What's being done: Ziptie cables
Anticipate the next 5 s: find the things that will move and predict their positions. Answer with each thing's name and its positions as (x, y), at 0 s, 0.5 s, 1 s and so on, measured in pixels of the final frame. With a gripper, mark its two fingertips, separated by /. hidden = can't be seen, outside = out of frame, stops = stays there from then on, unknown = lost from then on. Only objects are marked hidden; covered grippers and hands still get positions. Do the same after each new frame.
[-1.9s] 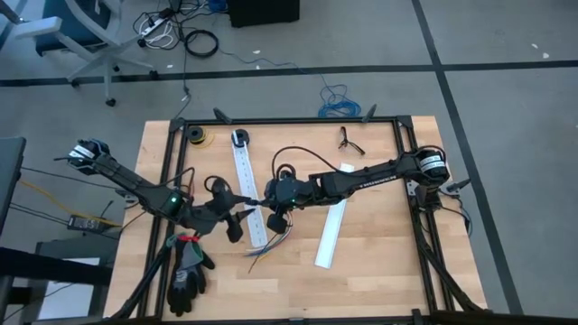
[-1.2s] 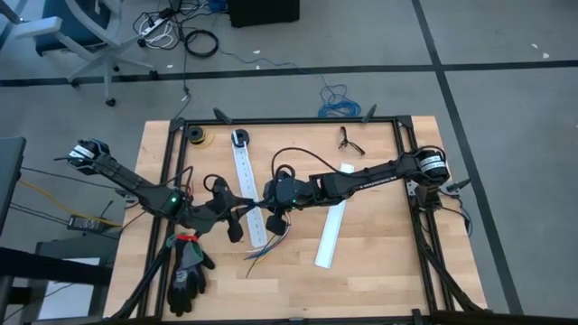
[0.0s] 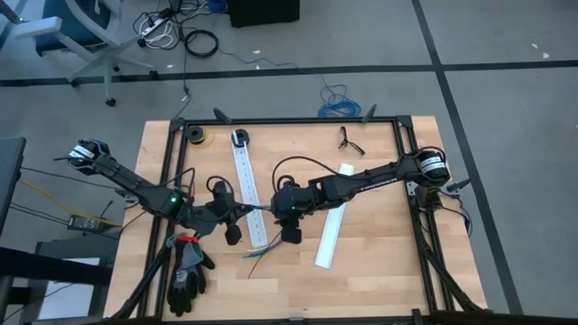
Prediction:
multicolored wire bundle: (274, 228) (274, 231) (270, 231) (263, 231) (258, 238) (253, 245) (254, 248) stops
black zip tie: (265, 251) (273, 257) (262, 262) (252, 261) (244, 263) (237, 265) (238, 262) (244, 257) stops
robot's left gripper: (252, 207)/(252, 209) (254, 221)/(254, 222) (246, 209)/(246, 209) (245, 202)/(245, 202) (234, 191)/(234, 191) (229, 185)/(229, 185) (224, 187)/(224, 187) (233, 217)/(233, 217) (235, 233)/(235, 233) (232, 244)/(232, 244) (230, 219)/(230, 219)
robot's right gripper: (275, 224)/(276, 216) (282, 200)/(283, 197) (278, 217)/(278, 217) (267, 233)/(267, 233) (263, 256)/(263, 256) (256, 249)/(256, 249) (267, 258)/(267, 258) (292, 235)/(292, 235) (296, 232)/(296, 232) (274, 226)/(274, 226) (262, 232)/(262, 232)

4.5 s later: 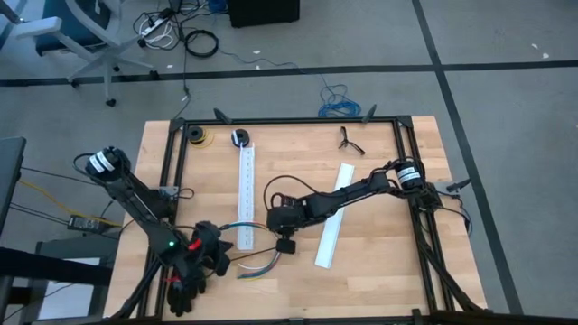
multicolored wire bundle: (260, 248) (258, 247) (252, 243) (244, 237) (245, 235) (253, 235) (254, 235) (257, 235) (277, 236) (303, 237) (303, 237)
black zip tie: (246, 256) (246, 259) (235, 260) (224, 260) (225, 259) (236, 252) (237, 251) (239, 251) (255, 254) (284, 259) (284, 259)
white slotted cable duct: (247, 198) (247, 198) (247, 198) (248, 197) (250, 196) (251, 196) (251, 196) (253, 196) (266, 200) (289, 204) (289, 204)
robot's left gripper: (233, 245)/(233, 245) (230, 220)/(230, 220) (231, 206)/(231, 206) (228, 178)/(228, 178) (225, 174)/(225, 175) (230, 178)/(231, 178) (225, 186)/(226, 187) (237, 213)/(237, 213) (266, 222)/(266, 222) (290, 226)/(290, 227) (281, 202)/(281, 202)
robot's right gripper: (275, 228)/(275, 228) (263, 231)/(263, 231) (249, 235)/(249, 235) (240, 217)/(240, 217) (250, 212)/(250, 212) (259, 211)/(259, 211) (275, 210)/(275, 210) (303, 207)/(303, 207) (331, 208)/(331, 208) (347, 220)/(347, 220) (346, 225)/(346, 225)

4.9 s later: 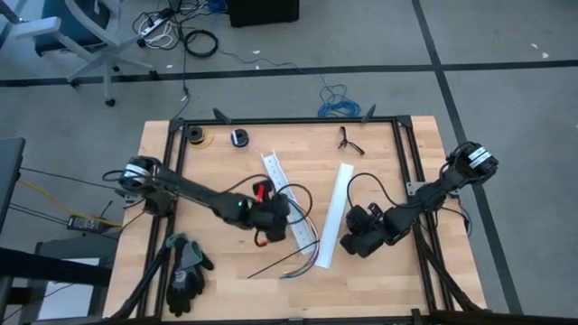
multicolored wire bundle: (303, 237) (303, 237) (303, 237) (303, 237) (303, 237) (303, 237) (304, 237) (306, 233) (308, 225) (310, 216) (310, 215)
black zip tie: (284, 259) (284, 259) (284, 259) (284, 259) (284, 259) (284, 259) (285, 262) (288, 258) (293, 249) (298, 240) (303, 231)
white slotted cable duct: (289, 204) (289, 204) (289, 204) (289, 204) (289, 204) (289, 204) (289, 206) (288, 203) (286, 197) (284, 192) (283, 190)
robot's left gripper: (283, 205)/(283, 205) (281, 194)/(281, 194) (285, 186)/(285, 186) (278, 190)/(276, 192) (286, 187)/(282, 193) (286, 191)/(282, 197) (286, 197)/(282, 204) (284, 199)/(284, 199) (280, 185)/(280, 185) (278, 183)/(278, 183) (277, 181)/(277, 181)
robot's right gripper: (347, 226)/(347, 226) (344, 220)/(344, 220) (342, 217)/(342, 217) (337, 219)/(337, 219) (336, 219)/(336, 219) (336, 222)/(336, 222) (336, 223)/(336, 223) (337, 225)/(337, 225) (327, 225)/(327, 225) (328, 208)/(328, 208) (319, 222)/(319, 220)

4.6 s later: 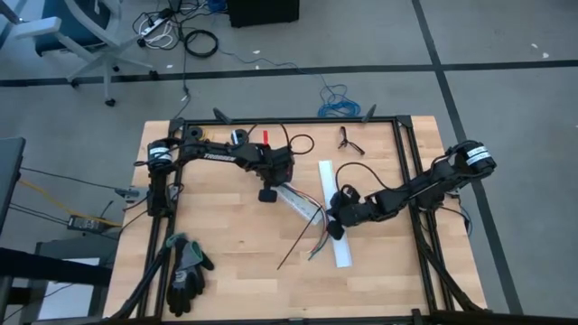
multicolored wire bundle: (311, 215) (309, 215) (308, 215) (307, 215) (307, 215) (301, 206) (292, 195) stops
black zip tie: (299, 238) (305, 229) (310, 220) (315, 212) (316, 203) (302, 200) (288, 195) (285, 191) (284, 190) (282, 193) (280, 195)
robot's left gripper: (278, 182)/(278, 182) (277, 180)/(277, 180) (278, 180)/(278, 180) (278, 180)/(278, 180) (278, 180)/(278, 180) (269, 174)/(269, 174) (253, 163)/(253, 163) (250, 159)/(250, 159) (252, 161)/(252, 163) (250, 162)/(250, 166) (251, 147)/(252, 152)
robot's right gripper: (326, 213)/(326, 213) (319, 224)/(320, 221) (321, 222)/(323, 218) (323, 212)/(325, 209) stops

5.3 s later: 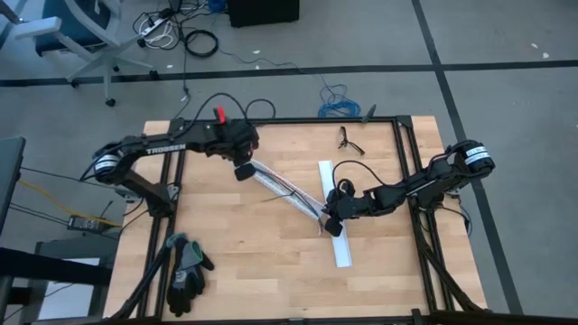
multicolored wire bundle: (290, 191) (290, 192) (290, 192) (290, 192) (290, 192) (290, 192) (288, 192) (279, 199) stops
white duct cover strip: (335, 214) (335, 214) (335, 214) (335, 214) (335, 214) (335, 214) (332, 212) (316, 207) (329, 204) (338, 206) (337, 209)
robot's left gripper: (245, 153)/(247, 157) (240, 174)/(243, 179) (252, 202)/(254, 206) (269, 221)/(270, 224) (284, 225)/(284, 229) (288, 225)/(288, 230) (290, 225)/(290, 229) (290, 224)/(290, 229) (291, 223)/(291, 227) (298, 213)/(298, 218) (299, 210)/(299, 216)
robot's right gripper: (321, 211)/(323, 208) (338, 205)/(340, 202) (355, 218)/(356, 217) (342, 249)/(342, 249) (338, 248)/(338, 248) (331, 241)/(332, 240) (327, 234)/(332, 231) (330, 228)/(330, 228) (339, 225)/(339, 225) (348, 223)/(348, 223) (350, 223)/(350, 223)

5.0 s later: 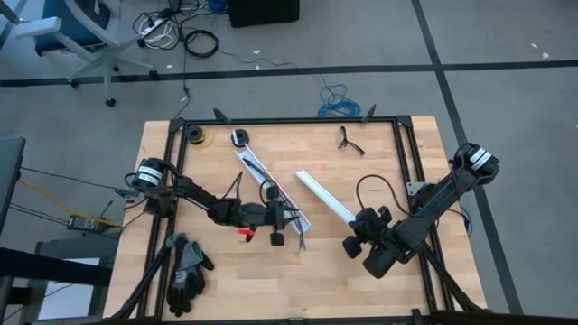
black zip tie: (274, 200) (274, 200) (274, 200) (274, 200) (274, 200) (274, 200) (272, 182) (270, 176) (272, 182) stops
white duct cover strip: (337, 209) (338, 217) (336, 221) (337, 222) (337, 222) (338, 220) (339, 218) (336, 224) (327, 230) (326, 232) (330, 227)
robot's left gripper: (299, 210)/(299, 216) (296, 199)/(298, 208) (283, 193)/(285, 203) (285, 190)/(286, 200) (281, 188)/(282, 198) (280, 188)/(281, 198) (278, 183)/(279, 193) (280, 189)/(280, 199) (284, 199)/(282, 207) (282, 214)/(282, 215) (280, 218)/(280, 218)
robot's right gripper: (350, 223)/(350, 223) (352, 227)/(352, 227) (355, 228)/(355, 228) (333, 219)/(333, 219) (313, 216)/(317, 210) (315, 214)/(315, 213) (320, 208)/(320, 208) (318, 220)/(318, 220) (310, 228)/(310, 228) (309, 228)/(309, 228) (312, 224)/(315, 217)

